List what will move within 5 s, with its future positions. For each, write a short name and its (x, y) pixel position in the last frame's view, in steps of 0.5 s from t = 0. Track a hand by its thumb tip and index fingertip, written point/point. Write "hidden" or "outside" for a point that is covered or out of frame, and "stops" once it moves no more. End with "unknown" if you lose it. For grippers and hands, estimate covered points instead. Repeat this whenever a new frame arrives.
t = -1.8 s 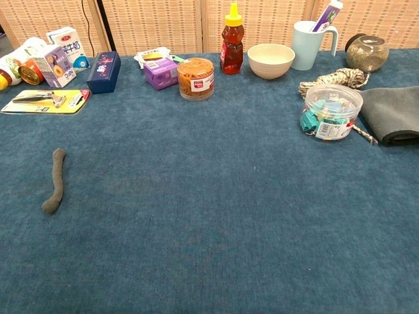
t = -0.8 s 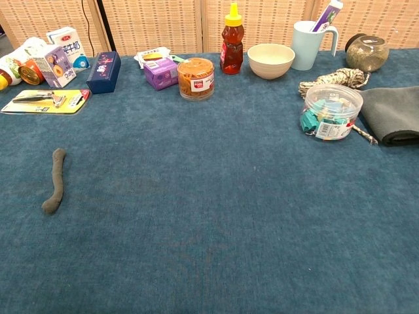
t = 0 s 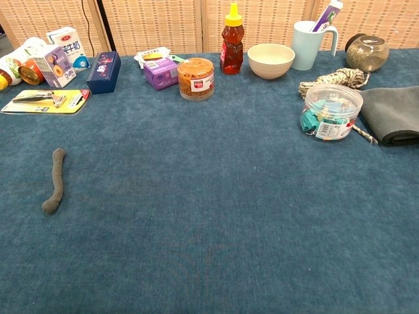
dark gray modeling clay strip: (57, 183) (57, 183) (57, 183) (57, 182) (57, 183) (52, 185) (50, 186) (56, 183) (62, 179) (64, 175) (65, 144)
left robot hand: outside (1, 147)/(31, 127) (19, 154)/(46, 136) (45, 159)/(67, 144) (55, 162)/(74, 149) (49, 167)/(69, 154) (45, 169)/(60, 159) (51, 166)/(67, 156) (55, 158)/(68, 156) (56, 152)/(69, 150) (54, 120)/(67, 119)

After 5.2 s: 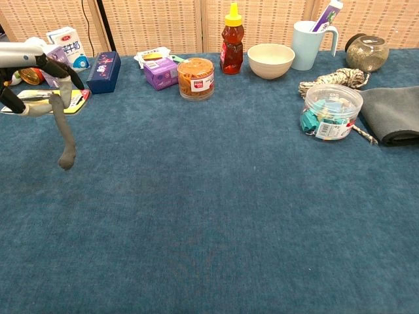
dark gray modeling clay strip: (65, 132) (84, 88) (105, 48) (141, 24) (189, 22) (217, 16) (245, 15) (264, 22) (280, 27) (291, 27) (291, 26)
left robot hand: (52, 107)/(66, 107) (66, 62)/(81, 64) (86, 20)/(98, 25) (118, 0)/(132, 0) outside outside outside outside (268, 0)/(281, 0) (278, 0)/(290, 0) (278, 0)/(290, 0)
right robot hand: outside outside outside (418, 43)/(410, 20) (365, 62)/(346, 43) (338, 69)/(323, 54) (313, 68)/(303, 55) (300, 67)/(292, 55) (291, 67)/(284, 56) (287, 69)/(281, 58) (286, 71)/(288, 57)

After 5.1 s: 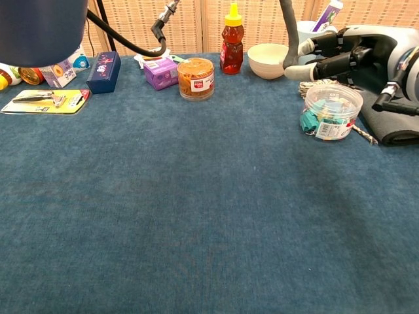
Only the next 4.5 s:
dark gray modeling clay strip: (291, 26) (286, 29) (287, 31) (293, 32) (287, 31) (282, 28) (272, 29) (252, 34) (238, 43) (229, 46)
left robot hand: (278, 0)/(289, 0) (271, 0)/(283, 0) (270, 0)/(282, 0) (273, 0)/(284, 0) (271, 0)/(283, 0) outside outside (167, 0)/(179, 0) (124, 3)/(131, 1) (101, 7)/(107, 3)
right robot hand: (285, 72)/(289, 57) (287, 73)/(289, 60) (284, 74)/(289, 61) (287, 72)/(295, 62) (289, 75)/(295, 65) (293, 77)/(299, 67) (307, 78)/(313, 69) (330, 82)/(335, 74) (343, 84)/(347, 75) (348, 82)/(353, 74)

